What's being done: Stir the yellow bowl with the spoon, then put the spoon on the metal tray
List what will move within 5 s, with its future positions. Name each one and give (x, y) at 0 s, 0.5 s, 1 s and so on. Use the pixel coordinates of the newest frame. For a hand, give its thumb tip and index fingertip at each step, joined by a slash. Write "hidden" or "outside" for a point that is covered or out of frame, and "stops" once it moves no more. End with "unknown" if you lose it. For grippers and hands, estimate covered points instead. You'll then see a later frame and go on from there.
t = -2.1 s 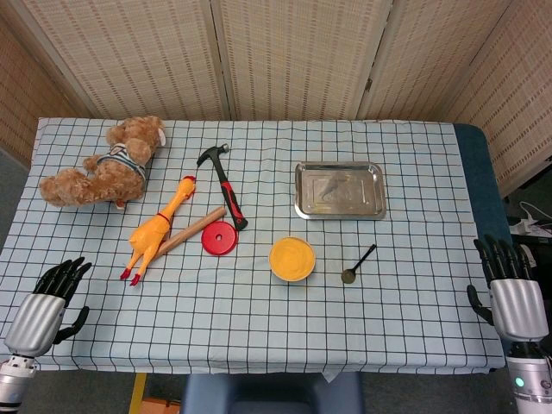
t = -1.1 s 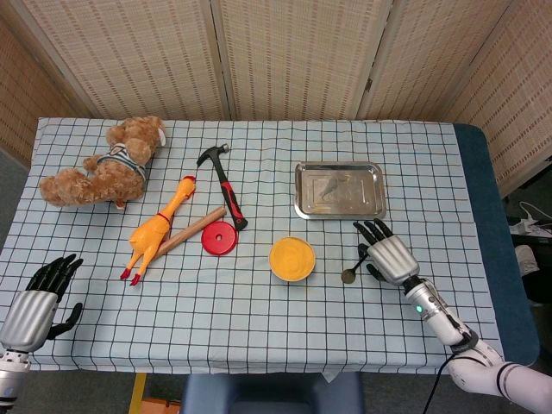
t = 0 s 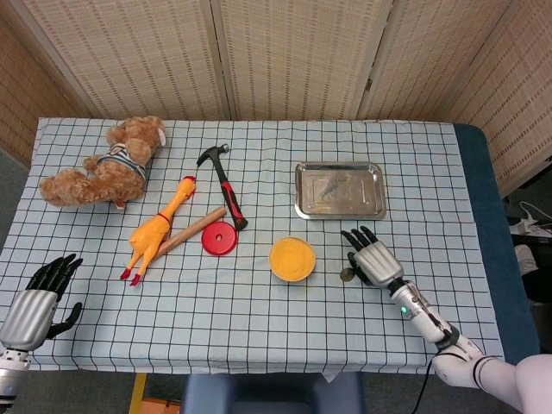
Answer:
small dark spoon: (357, 265) (360, 260) (337, 238) (305, 248) (298, 252) stops
right robot hand: (354, 269)/(349, 254) (357, 265)/(352, 251) (335, 241)/(332, 227) (301, 252)/(295, 237) (308, 251)/(301, 236) (330, 245)/(323, 229) (329, 244)/(322, 228) (322, 242)/(314, 227) stops

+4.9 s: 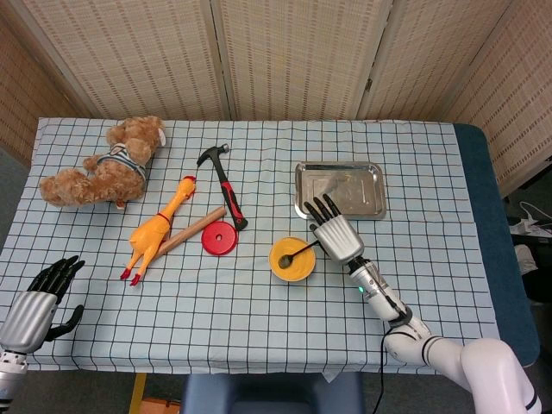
small dark spoon: (299, 253) (299, 251) (300, 248) (303, 239) (304, 241) (304, 240) (306, 242) (311, 244) (315, 252) (308, 245) (308, 249)
right robot hand: (320, 242)/(312, 227) (319, 242)/(311, 228) (322, 237)/(315, 223) (322, 229)/(313, 214) (323, 232)/(314, 217) (324, 231)/(316, 215) (324, 234)/(315, 217) (332, 234)/(324, 219) (334, 242)/(326, 227) (326, 234)/(319, 218) (329, 239)/(322, 224)

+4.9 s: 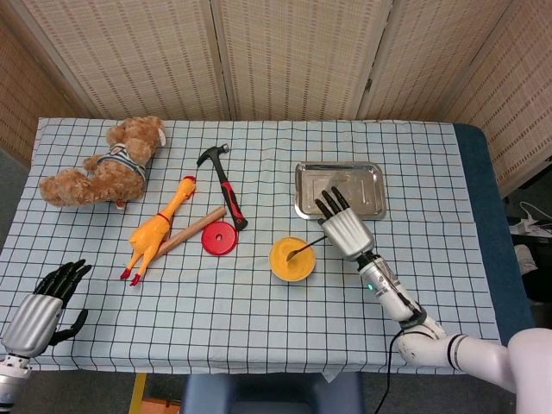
small dark spoon: (306, 247) (313, 256) (305, 248) (302, 239) (302, 236) (307, 245) (309, 241) (324, 214) (339, 198) (335, 204) (335, 204)
right robot hand: (328, 236)/(320, 222) (332, 245)/(325, 230) (323, 237)/(316, 221) (322, 230)/(314, 214) (320, 228)/(313, 211) (326, 236)/(319, 220) (329, 232)/(323, 217) (346, 209)/(341, 193) (363, 195)/(360, 174) (369, 204)/(365, 166) (390, 231)/(385, 189)

